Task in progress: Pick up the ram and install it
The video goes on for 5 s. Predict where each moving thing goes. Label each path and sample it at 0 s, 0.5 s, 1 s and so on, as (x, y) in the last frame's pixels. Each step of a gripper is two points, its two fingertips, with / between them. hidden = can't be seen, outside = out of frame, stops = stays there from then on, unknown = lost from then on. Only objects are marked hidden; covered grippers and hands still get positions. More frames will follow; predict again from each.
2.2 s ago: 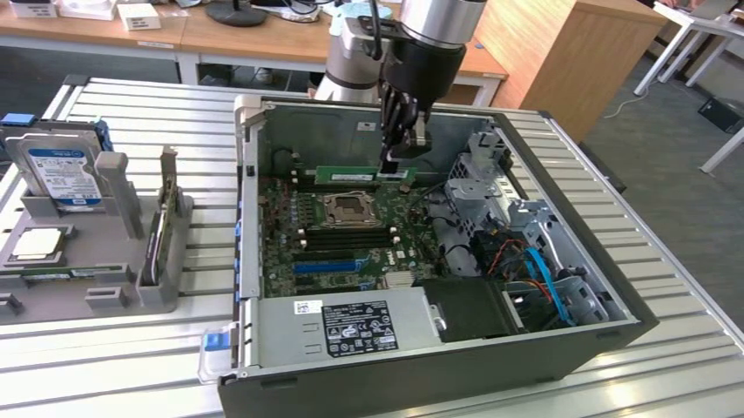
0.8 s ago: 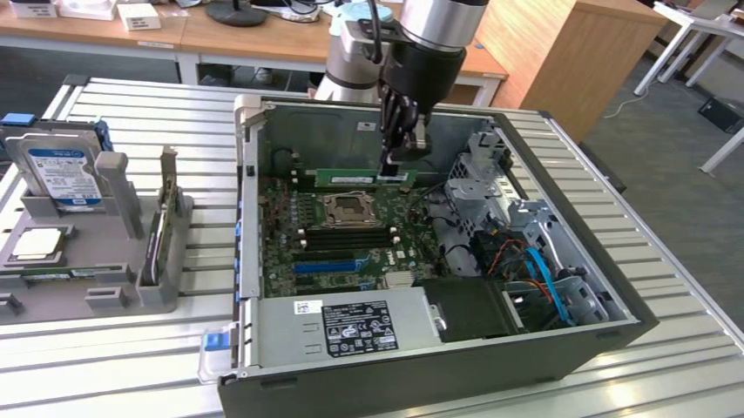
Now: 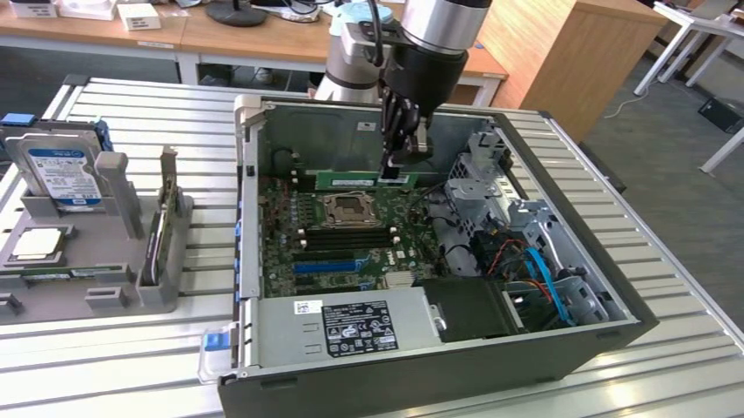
green RAM stick: (366, 181) (366, 182) (366, 183) (365, 184) (365, 185) (364, 187) (364, 190) (363, 192) (362, 194) stops
black robot gripper: (389, 179)/(389, 174) (389, 180)/(389, 175) (389, 181)/(389, 177) (389, 182)/(389, 178) (388, 184)/(388, 179) (387, 186)/(387, 182) (386, 188)/(386, 184) (385, 191)/(385, 186) (384, 193)/(384, 188) stops

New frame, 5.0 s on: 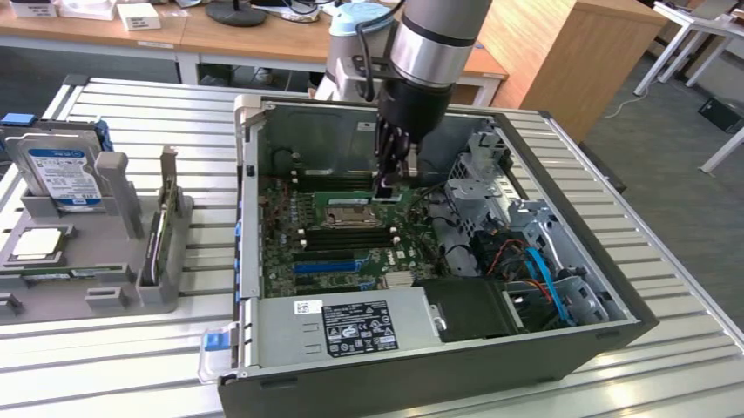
green RAM stick: (362, 200) (361, 202) (360, 205) (359, 209) (359, 211) (358, 213) (358, 214) (358, 216) (357, 218) stops
black robot gripper: (382, 197)/(382, 193) (382, 201)/(382, 196) (381, 204)/(381, 199) (380, 207)/(380, 202) (379, 208)/(379, 204) (378, 210)/(378, 206) (378, 212)/(378, 207) (378, 214)/(378, 209) (377, 216)/(377, 211) stops

